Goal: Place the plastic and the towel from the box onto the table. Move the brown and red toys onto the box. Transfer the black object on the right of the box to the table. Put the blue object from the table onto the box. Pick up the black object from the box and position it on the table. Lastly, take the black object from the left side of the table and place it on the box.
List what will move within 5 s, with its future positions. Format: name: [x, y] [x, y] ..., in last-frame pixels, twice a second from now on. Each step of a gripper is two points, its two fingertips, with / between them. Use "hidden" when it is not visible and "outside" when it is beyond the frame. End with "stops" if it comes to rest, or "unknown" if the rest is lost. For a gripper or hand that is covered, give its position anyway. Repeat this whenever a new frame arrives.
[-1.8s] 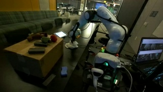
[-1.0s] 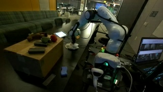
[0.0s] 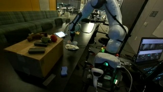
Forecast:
crumpled white plastic bag: [73, 43] [72, 49] [71, 54] stops
gripper: [72, 43]/[72, 43] [72, 49]/[72, 49] [70, 54]/[70, 54] [70, 53]/[69, 55] [69, 48]/[68, 52] [68, 41]/[67, 43] [64, 34]/[63, 36] [57, 31]/[58, 35] [50, 32]/[52, 36] [44, 36]/[47, 40] [41, 37]/[44, 41]

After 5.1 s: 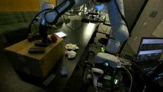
black rectangular block: [41, 44] [41, 44] [41, 44] [41, 43] [41, 43] [42, 43] [42, 43] [42, 43] [42, 43] [42, 42] [37, 40]
gripper: [40, 37]/[44, 41] [39, 38]/[42, 42] [39, 38]/[41, 42] [40, 37]/[42, 41] [41, 36]/[43, 40] [42, 38]/[42, 41] [42, 39]/[41, 43] [42, 41]/[41, 44] [41, 42]/[41, 44] [41, 42]/[41, 44] [37, 39]/[37, 42]

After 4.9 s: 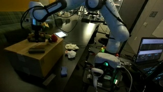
black rectangular block: [37, 40] [37, 38] [48, 39] [58, 43] [69, 47] [71, 51] [71, 56] [69, 62] [68, 64] stops
gripper: [37, 40]/[37, 42] [37, 38]/[37, 41] [47, 39]/[48, 41] [59, 41]/[60, 44] [68, 46]/[68, 49] [69, 50]/[70, 53] [70, 56]/[70, 59] [69, 62]/[68, 65] [68, 64]/[67, 67] [69, 62]/[67, 65] [69, 61]/[67, 64]

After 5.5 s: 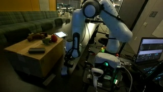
gripper: [69, 59]/[67, 64] [68, 60]/[65, 64] [68, 63]/[63, 67] [67, 66]/[61, 70] [67, 67]/[60, 71] [67, 69]/[60, 72] [68, 69]/[61, 72] [68, 69]/[61, 72] [67, 69]/[61, 72] [66, 70]/[62, 72] [65, 69]/[62, 71]

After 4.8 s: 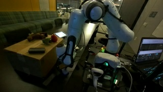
blue sponge: [64, 71] [64, 69] [65, 65] [66, 59] [63, 50] [59, 44] [55, 39] [47, 39] [42, 38] [38, 40] [37, 40]
gripper: [66, 69]/[62, 71] [65, 68]/[62, 69] [65, 64]/[62, 66] [66, 59]/[63, 60] [64, 48]/[61, 50] [61, 40]/[58, 42] [54, 37]/[53, 39] [47, 37]/[45, 39] [41, 36]/[39, 38] [37, 39]/[35, 41] [35, 39]/[33, 42]

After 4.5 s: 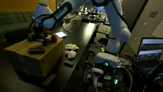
blue sponge: [38, 40] [37, 40] [36, 40] [35, 41] [35, 42] stops
gripper: [37, 39]/[35, 41] [35, 39]/[33, 41] [36, 38]/[33, 41] [35, 37]/[32, 42] [36, 37]/[33, 42] [39, 40]/[35, 46] [39, 45]/[36, 50] [39, 47]/[37, 53] [40, 47]/[39, 53] [41, 47]/[40, 54] [41, 47]/[40, 53]

